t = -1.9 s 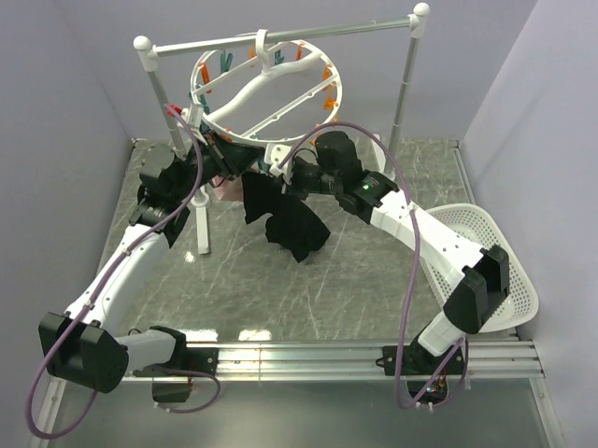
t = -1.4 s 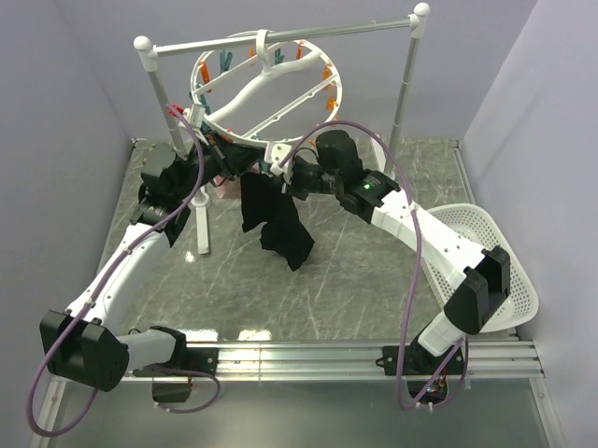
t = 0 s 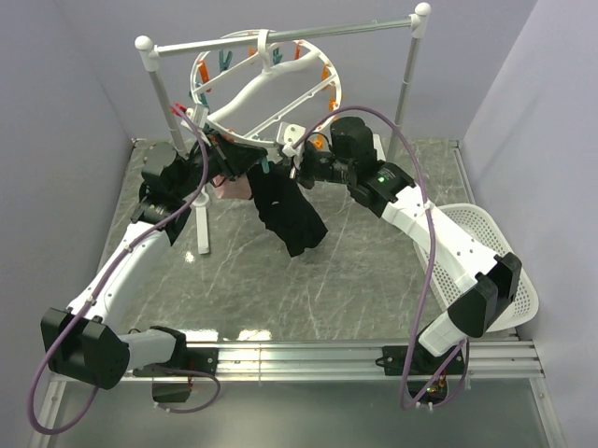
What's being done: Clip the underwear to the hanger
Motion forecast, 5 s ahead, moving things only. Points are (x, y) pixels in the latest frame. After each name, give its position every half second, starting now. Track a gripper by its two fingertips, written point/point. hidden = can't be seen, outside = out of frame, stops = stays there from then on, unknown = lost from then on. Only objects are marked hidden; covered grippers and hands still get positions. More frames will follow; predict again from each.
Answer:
black underwear: (287, 208) (285, 208) (282, 207) (279, 208) (274, 209) (274, 192) (272, 197) (273, 199) stops
round white clip hanger: (265, 89) (269, 90) (273, 91) (271, 90) (270, 88) (270, 72) stops
pink underwear: (232, 176) (234, 180) (236, 184) (233, 182) (230, 179) (230, 152) (229, 159) (232, 162) (234, 166) (237, 168) (233, 162)
robot's left gripper: (265, 151)/(266, 151) (264, 148)/(266, 149) (261, 146)/(269, 149) (255, 147)/(267, 152) (246, 150)/(256, 152) (226, 143)/(237, 143) (226, 135)/(237, 137) (227, 135)/(238, 138) (228, 137)/(238, 141) (229, 141)/(237, 146) (231, 146)/(239, 151)
robot's right gripper: (274, 167)/(274, 167) (273, 165)/(273, 165) (272, 167)/(272, 167) (271, 166)/(271, 166) (264, 172)/(268, 164) (281, 188)/(291, 171) (320, 158)/(336, 140) (311, 149)/(325, 131) (314, 139)/(330, 122) (313, 134)/(322, 125) (318, 126)/(318, 126)

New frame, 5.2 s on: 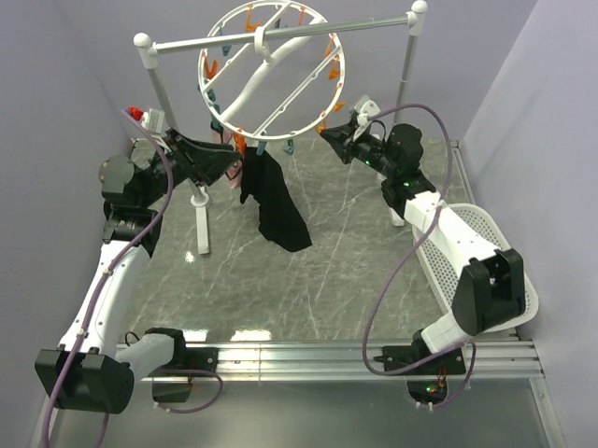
black underwear: (275, 199) (273, 198) (272, 198) (272, 198) (277, 200) (276, 200) (274, 202) (267, 210) (261, 214) (259, 211) (256, 211)
round white clip hanger: (271, 72) (272, 73) (270, 72) (266, 72) (269, 73) (267, 73) (269, 75) (273, 86) (278, 94) stops
robot's left gripper: (232, 147)/(239, 152) (233, 149)/(241, 156) (234, 149)/(241, 155) (234, 149)/(242, 155) (235, 149)/(242, 155) (235, 150)/(243, 155) (239, 153)/(247, 162) (265, 167)/(276, 184) (290, 169)/(302, 184) (286, 160)/(300, 173) (299, 161)/(303, 164)
robot's right gripper: (322, 132)/(322, 131) (326, 141)/(332, 135) (326, 127)/(332, 121) (319, 124)/(326, 115) (315, 130)/(322, 121) (314, 131)/(318, 125) (310, 131)/(310, 131) (301, 144)/(301, 144) (297, 149)/(297, 149) (298, 156)/(298, 156) (295, 156)/(296, 155)

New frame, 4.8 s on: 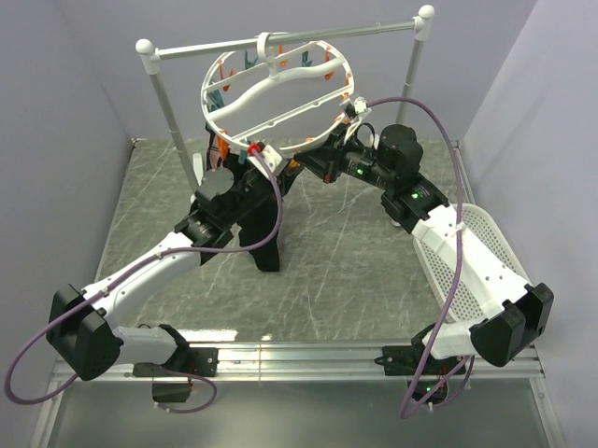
robot's left gripper: (299, 160)/(303, 165) (298, 158)/(302, 161) (299, 158)/(303, 162) (297, 159)/(301, 163) (299, 160)/(303, 165) (297, 163)/(302, 168) (290, 164)/(301, 179) (301, 163)/(304, 166) stops
robot's right gripper: (295, 156)/(295, 156) (301, 165)/(312, 158) (298, 168)/(308, 164) (294, 164)/(302, 156) (294, 161)/(301, 153) (298, 155)/(298, 155) (296, 156)/(296, 156) (296, 156)/(296, 156) (311, 151)/(324, 143) (299, 157)/(309, 150) (293, 160)/(302, 152)

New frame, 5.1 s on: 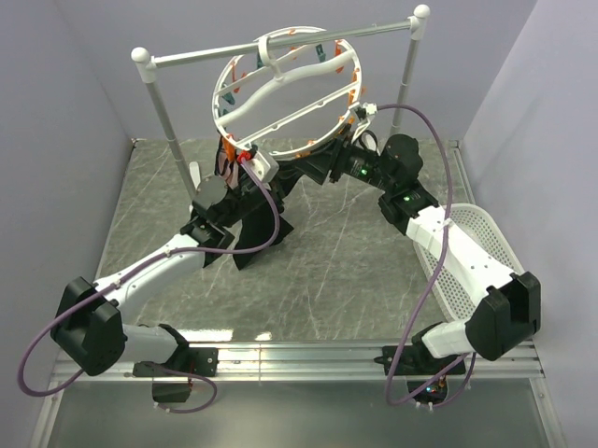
black underwear: (259, 212) (258, 210) (253, 212) (257, 209) (252, 208) (257, 198) (252, 200) (252, 200) (255, 202) (259, 204) (260, 204)
pink underwear: (228, 167) (230, 162) (219, 157) (233, 156) (225, 154) (230, 149) stops
robot's left gripper: (305, 163)/(307, 166) (303, 164)/(307, 168) (301, 163)/(308, 172) (301, 162)/(303, 165) (299, 162)/(303, 165) (279, 169)/(295, 204) (291, 222)/(284, 253) (291, 215)/(280, 239) (291, 209)/(280, 231) (288, 200)/(278, 221) (278, 202)/(269, 220)

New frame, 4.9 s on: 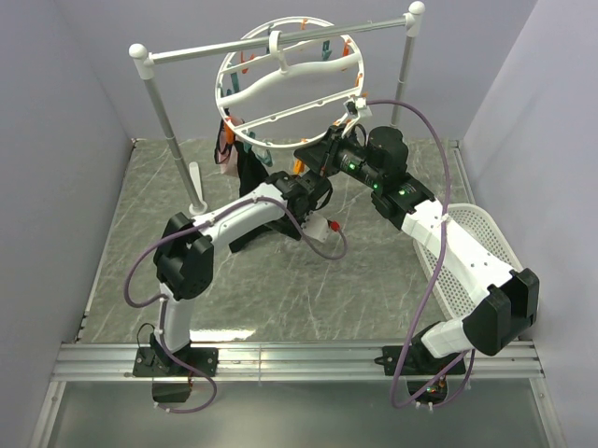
black underwear: (261, 204) (256, 198) (255, 204) (262, 205) (273, 205) (277, 204) stops
round white clip hanger: (290, 84) (290, 84) (290, 84) (289, 85) (285, 87) (282, 88) stops
robot's left gripper: (279, 202)/(270, 221) (268, 214)/(267, 216) (264, 222)/(264, 222) (269, 210)/(269, 210) (281, 191)/(281, 191) (290, 187)/(290, 187) (290, 182)/(290, 182) stops

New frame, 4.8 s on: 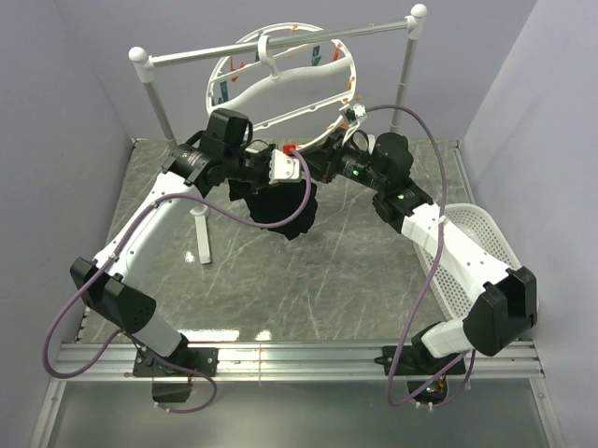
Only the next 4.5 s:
black underwear: (277, 200) (278, 200) (279, 200) (280, 199) (277, 194) (277, 192) (279, 192) (283, 192) (270, 183) (275, 186)
pink underwear: (223, 155) (225, 156) (226, 156) (227, 156) (229, 154) (226, 151) (221, 147) (220, 141) (215, 135) (219, 143)
robot's left gripper: (293, 180)/(293, 180) (294, 180)/(294, 180) (293, 179)/(293, 179) (292, 177)/(292, 177) (293, 172)/(293, 172) (293, 170)/(293, 170) (294, 168)/(294, 171) (287, 164)/(292, 191) (248, 176)/(268, 209) (197, 197)/(229, 209)
robot's right gripper: (290, 159)/(292, 157) (291, 159)/(293, 157) (291, 159)/(293, 157) (291, 161)/(293, 158) (292, 161)/(293, 158) (289, 169)/(296, 159) (290, 184)/(301, 169) (300, 194)/(312, 177) (322, 208)/(337, 186) (374, 207)/(397, 195)

